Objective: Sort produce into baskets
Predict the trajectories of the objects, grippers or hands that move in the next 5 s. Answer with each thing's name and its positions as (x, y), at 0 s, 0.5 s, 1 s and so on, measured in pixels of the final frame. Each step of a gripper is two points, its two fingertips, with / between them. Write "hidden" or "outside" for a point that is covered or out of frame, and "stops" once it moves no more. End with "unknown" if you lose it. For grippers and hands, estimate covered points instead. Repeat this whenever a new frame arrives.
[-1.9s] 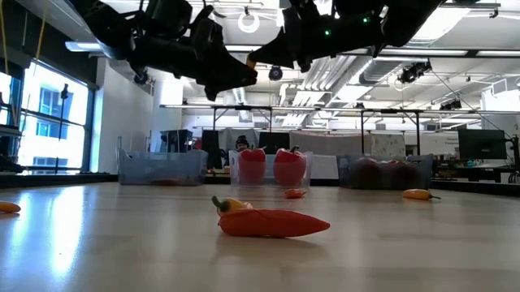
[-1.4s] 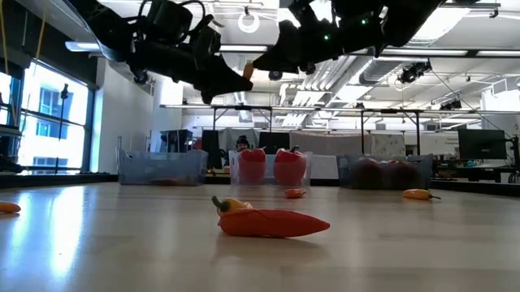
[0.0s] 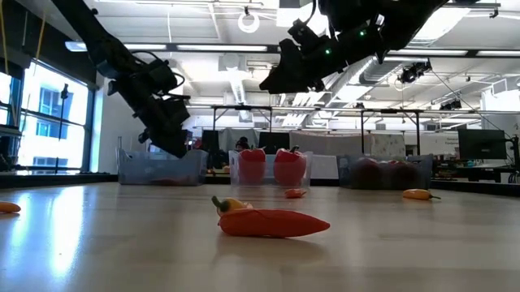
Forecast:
orange chili pepper: (182, 161) (181, 170) (180, 179) (180, 179) (180, 179) hidden hidden hidden hidden hidden hidden
yellow chili pepper: (232, 208) (232, 208) (232, 208) (232, 208) (232, 208) (232, 208) (233, 208) (236, 207) (239, 206) (243, 206) (253, 205)
robot's left gripper: (183, 156)/(187, 155) (205, 122)/(205, 122) (212, 116)/(212, 116) (217, 138)/(214, 137) (213, 130)/(206, 128) (202, 136)/(183, 136) (240, 172)/(212, 189) (228, 185)/(197, 205) (233, 200)/(200, 222) (263, 183)/(238, 205) (263, 188)/(240, 209)
robot's right gripper: (261, 87)/(268, 91) (263, 96)/(270, 99) (270, 110)/(275, 112) (304, 88)/(298, 103) (301, 106)/(288, 130) (280, 124)/(276, 146) (283, 138)/(279, 150) (286, 143)/(281, 153) (287, 147)/(282, 156) stops

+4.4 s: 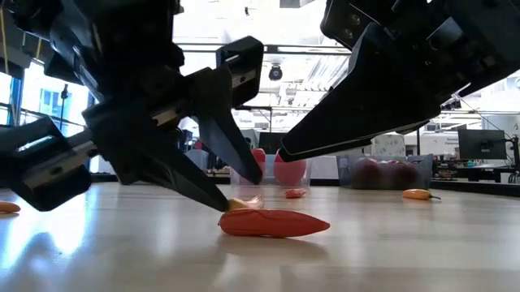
yellow chili pepper: (241, 206) (252, 205) (255, 204) (256, 204) (251, 202) (248, 201) (247, 200) (246, 199) (231, 184) (195, 147) (172, 152)
robot's left gripper: (258, 184)/(230, 206) (260, 191)/(236, 212) (279, 190)/(259, 212) (272, 203)/(268, 207) (260, 207)/(260, 207) (250, 182)/(237, 192) (236, 198)/(218, 205) (230, 201)/(229, 201) (227, 182)/(226, 182) (198, 127)/(198, 127) (165, 149)/(165, 149)
robot's right gripper: (287, 147)/(282, 156) (287, 148)/(282, 156) (287, 148)/(282, 157) (288, 149)/(283, 157) (289, 152)/(282, 159) (295, 158)/(285, 164) (289, 163)/(280, 168) (286, 165)/(276, 167) (273, 166)/(268, 165) (264, 179)/(263, 174) (254, 175)/(257, 172)

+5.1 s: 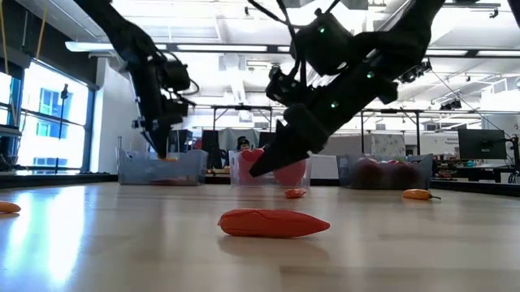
yellow chili pepper: (169, 159) (167, 178) stops
small red chili pepper: (295, 194) (295, 194) (295, 194) (295, 194) (295, 194) (284, 190) (267, 170) (250, 150) (240, 138) stops
robot's left gripper: (164, 156)/(164, 156) (167, 165)/(169, 166) (184, 137)/(186, 138) (189, 106)/(191, 106) (189, 111)/(191, 110) (193, 109)/(195, 107) (213, 130)/(214, 126) (244, 127)/(245, 125) (239, 134)/(240, 133) (234, 142)/(234, 142) (233, 143)/(233, 143)
robot's right gripper: (252, 174)/(256, 172) (249, 168)/(252, 166) (274, 134)/(274, 138) (310, 179)/(298, 176) (310, 199)/(302, 198) (300, 193)/(300, 193) (252, 141)/(252, 141) stops

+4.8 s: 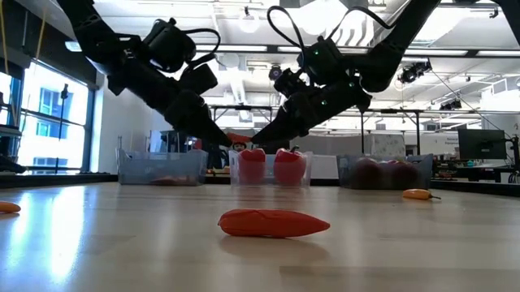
small red chili pepper: (240, 138) (240, 138) (224, 128) (193, 137) (180, 176) stops
orange chili pepper with green stem: (418, 195) (418, 195) (418, 195) (418, 195) (418, 195) (418, 195) (418, 195) (418, 195) (413, 193) (301, 140) (266, 112)
robot's left gripper: (232, 145)/(232, 144) (236, 140)/(236, 140) (227, 135)/(227, 135) (183, 139)/(183, 139) (178, 161)/(182, 160) (193, 141)/(198, 140) (212, 124)/(215, 123) (216, 126)/(219, 124) (219, 122)/(221, 120) (226, 104)/(226, 102) (240, 88)/(240, 86)
robot's right gripper: (253, 141)/(253, 141) (253, 142)/(253, 142) (254, 144)/(257, 145) (257, 150)/(262, 150) (260, 153)/(264, 153) (282, 143)/(286, 147) (401, 171)/(410, 172) (405, 194)/(415, 191) (406, 198)/(407, 197) (289, 144)/(289, 144) (249, 83)/(249, 83)

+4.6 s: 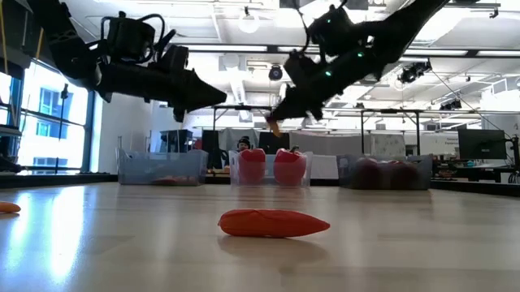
orange chili pepper with green stem: (274, 127) (264, 108) (255, 90) (245, 71) (245, 76) (191, 123) (169, 149) (170, 163) (170, 177) stops
robot's left gripper: (227, 100)/(227, 98) (242, 90)/(243, 87) (248, 83)/(250, 78) (254, 69)/(254, 67) (251, 80)/(251, 80) (187, 127)/(188, 127) (173, 157)/(174, 157) (172, 155)/(178, 155) (198, 122)/(201, 122) (203, 110)/(204, 109) (202, 108)/(203, 107)
robot's right gripper: (270, 124)/(270, 124) (248, 78)/(248, 78) (245, 64)/(245, 64) (244, 61)/(244, 61) (244, 60)/(249, 69) (251, 70)/(257, 80) (252, 74)/(258, 83) (255, 89)/(261, 97) (255, 98)/(258, 103) (270, 116)/(270, 117) (304, 132)/(292, 149)

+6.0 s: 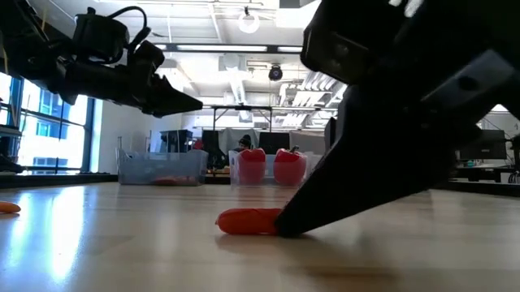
wrinkled red chili pepper: (268, 222) (245, 185) (221, 147) (209, 126) (204, 117) (202, 113) (202, 116) (193, 131) (169, 146) (168, 166) (168, 178)
robot's left gripper: (204, 107)/(204, 106) (201, 98)/(201, 98) (196, 117)/(191, 112) (195, 125)/(190, 120) (203, 118)/(200, 113) (202, 118)/(200, 116) (203, 120)/(202, 119) (191, 130)/(191, 130) (169, 142)/(170, 141) (173, 159)/(174, 159) (174, 161)/(179, 161)
robot's right gripper: (286, 241)/(285, 239) (232, 192)/(233, 192) (221, 142)/(222, 142) (211, 124)/(211, 124) (208, 119)/(209, 119) (207, 117)/(207, 117) (207, 117)/(211, 118) (212, 123)/(221, 123) stops

